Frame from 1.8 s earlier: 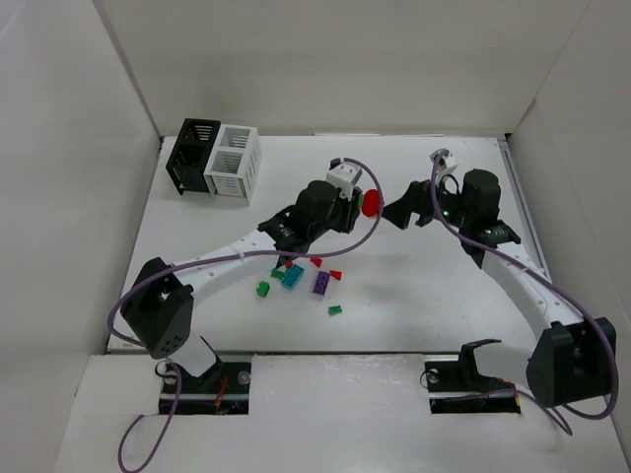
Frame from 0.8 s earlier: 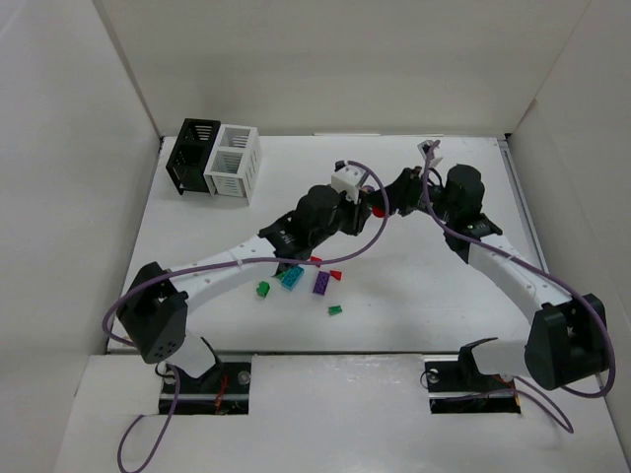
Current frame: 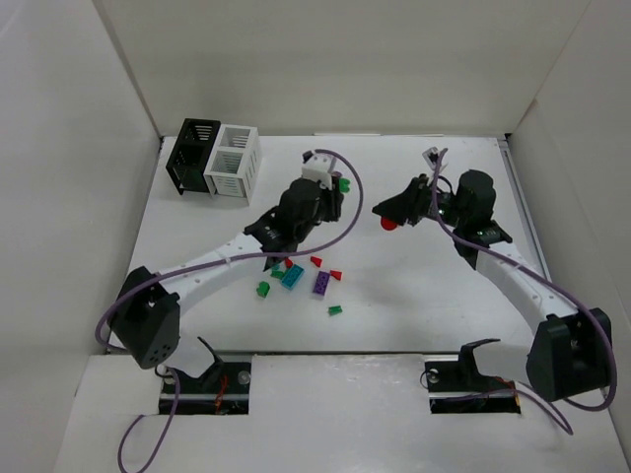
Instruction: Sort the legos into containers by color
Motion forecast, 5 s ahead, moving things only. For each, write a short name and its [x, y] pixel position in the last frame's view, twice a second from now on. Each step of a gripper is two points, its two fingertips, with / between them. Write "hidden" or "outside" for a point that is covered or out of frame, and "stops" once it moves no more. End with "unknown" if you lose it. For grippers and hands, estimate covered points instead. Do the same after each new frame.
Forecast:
red rounded lego: [389, 218] [402, 222] [400, 224] [398, 223] [389, 206] [376, 202] [368, 206] [364, 206] [353, 198] [294, 158] [194, 98]
green square lego: [342, 185] [328, 186] [327, 198] [331, 191] hidden hidden hidden hidden hidden hidden [331, 191]
purple and orange rounded lego: [335, 181] [322, 173] hidden [328, 187] hidden hidden hidden hidden hidden hidden [328, 187]
robot's left gripper: [333, 193]/[342, 195] [318, 186]/[328, 188] [314, 229]/[324, 230] [310, 234]/[330, 236] [357, 209]/[373, 230] [377, 210]/[379, 235] [375, 212]/[377, 227] [372, 215]/[373, 221] [364, 209]/[366, 214] [292, 166]/[298, 166] [195, 115]/[203, 110]
robot's right gripper: [373, 207]/[378, 204] [385, 211]/[390, 208] [382, 214]/[388, 211] [382, 215]/[387, 212] [375, 187]/[379, 183] [356, 189]/[355, 185] [349, 193]/[348, 189] [346, 194]/[346, 189] [354, 180]/[358, 172] [385, 157]/[393, 152] [394, 179]/[411, 181]

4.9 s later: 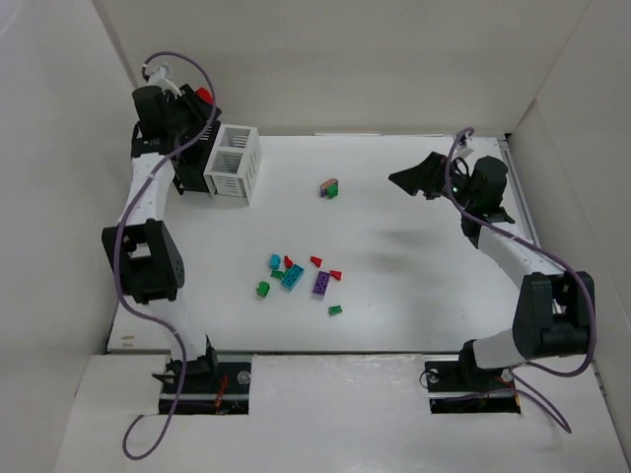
robot's left gripper: [211, 115]/[219, 111] [196, 127]/[204, 122] [194, 124]/[206, 116] [193, 124]/[208, 115] [187, 149]/[213, 132] [186, 144]/[215, 130] [187, 149]/[216, 135] stops
robot's right gripper: [391, 175]/[406, 176] [396, 183]/[415, 187] [394, 188]/[412, 193] [379, 177]/[399, 181] [331, 158]/[359, 160] [337, 186]/[359, 172] [322, 202]/[339, 185] [324, 197]/[338, 185] [327, 201]/[339, 190] [328, 202]/[342, 190] [325, 199]/[336, 191]

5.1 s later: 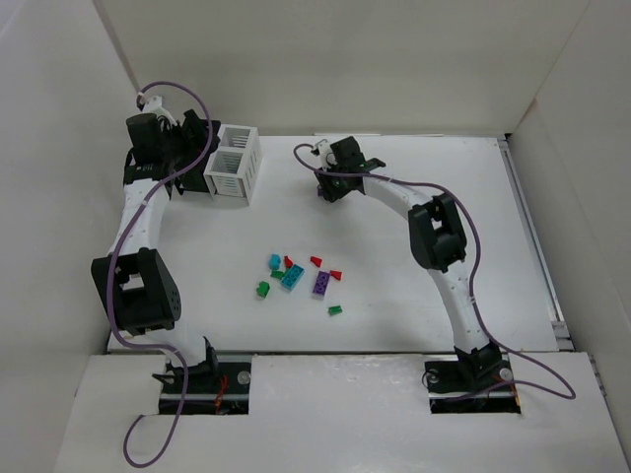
green square lego: hidden hidden hidden [342, 222] [344, 218] [345, 220] [353, 215] [362, 208] hidden hidden [357, 193]
purple and orange rounded lego: [325, 188] [330, 202] [331, 215] [333, 221] [336, 216] [301, 197] [255, 173] [227, 146] [230, 135] [236, 142] [239, 145]
robot's left gripper: [188, 151]/[218, 138] [227, 150]/[254, 144] [302, 196]/[318, 196] [331, 211]/[347, 215] [333, 214]/[338, 215] [291, 195]/[298, 195] [248, 168]/[257, 164] [216, 145]/[225, 140] [228, 129]/[236, 125] [225, 130]/[241, 122] [232, 141]/[258, 130]
robot's right gripper: [326, 198]/[334, 192] [333, 210]/[340, 202] [337, 216]/[341, 203] [337, 227]/[340, 212] [338, 226]/[341, 211] [340, 228]/[344, 214] [345, 221]/[352, 208] [359, 206]/[367, 195] [360, 191]/[368, 181] [359, 192]/[367, 183] [351, 197]/[358, 186]

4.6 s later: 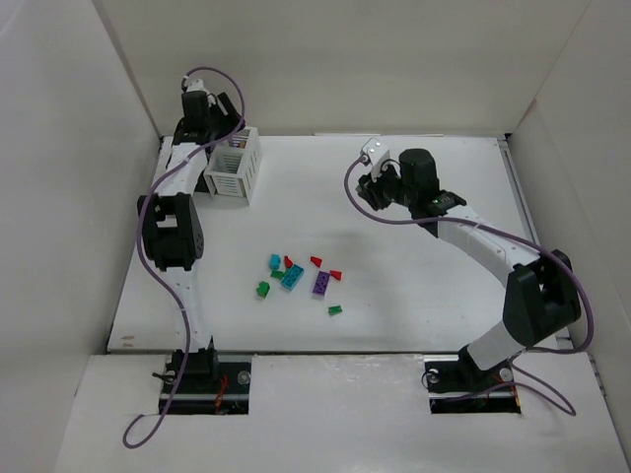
green square lego: hidden [356, 195] [344, 220] [341, 223] [342, 221] [342, 219] hidden hidden hidden hidden hidden
robot's left gripper: [223, 130]/[242, 121] [239, 144]/[263, 134] [324, 206]/[339, 210] [333, 208]/[347, 216] [333, 216]/[345, 220] [339, 218]/[344, 220] [306, 186]/[313, 186] [191, 148]/[200, 142] [176, 152]/[185, 146] [172, 152]/[190, 139] [181, 179]/[210, 160]
robot's right gripper: [358, 192]/[367, 183] [349, 199]/[355, 188] [338, 228]/[339, 214] [331, 239]/[332, 225] [335, 230]/[338, 215] [335, 229]/[338, 214] [333, 231]/[346, 196] [348, 215]/[369, 187] [352, 207]/[375, 181] [356, 205]/[379, 180] [360, 204]/[386, 183]

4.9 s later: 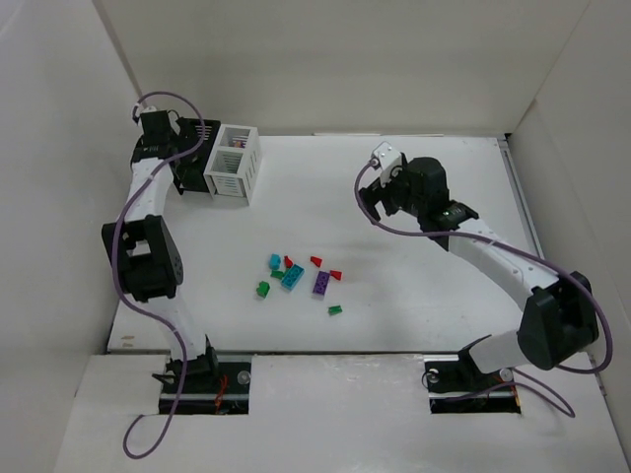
small green lego: [263, 289] [263, 289] [263, 289] hidden hidden hidden hidden hidden [195, 159] [194, 167] hidden
robot's left gripper: [174, 170]/[203, 151] [237, 238]/[269, 223] [255, 295]/[278, 282] [254, 296]/[271, 286] [257, 293]/[268, 287] [229, 225]/[239, 217] [172, 135]/[181, 127] [177, 145]/[186, 138] [177, 163]/[197, 148] [171, 163]/[202, 144] [243, 213]/[274, 203]
robot's right gripper: [359, 203]/[384, 180] [365, 214]/[393, 199] [357, 227]/[382, 212] [357, 227]/[381, 212] [357, 227]/[381, 212] [358, 227]/[382, 211] [353, 204]/[379, 188] [354, 197]/[380, 184] [355, 197]/[382, 184] [354, 215]/[380, 198] [344, 273]/[367, 250]

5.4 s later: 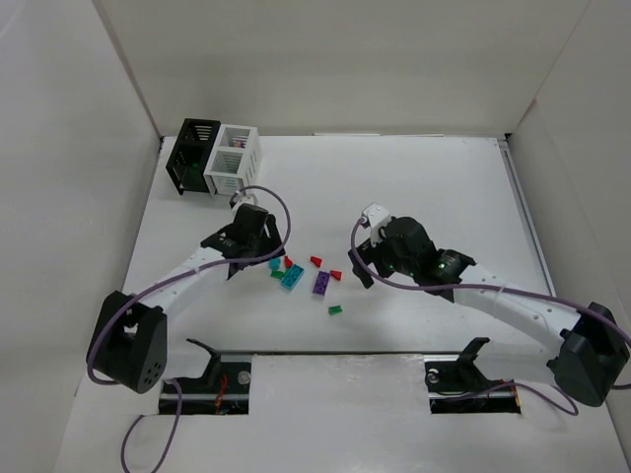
small teal lego: [274, 261] hidden hidden hidden [233, 168] hidden hidden [229, 170] stops
robot's left gripper: [257, 256]/[280, 249] [268, 267]/[280, 265] [270, 264]/[278, 262] [258, 198]/[266, 195] [217, 160]/[226, 155] [222, 165]/[241, 156] [277, 231]/[308, 231] [291, 274]/[313, 277] [288, 264]/[309, 266] [287, 268]/[301, 270] [289, 264]/[301, 265]
robot's right gripper: [353, 269]/[379, 248] [355, 270]/[381, 249] [357, 269]/[383, 248] [356, 255]/[384, 236] [360, 226]/[389, 211] [363, 224]/[392, 209] [365, 238]/[392, 221] [362, 246]/[387, 228] stops

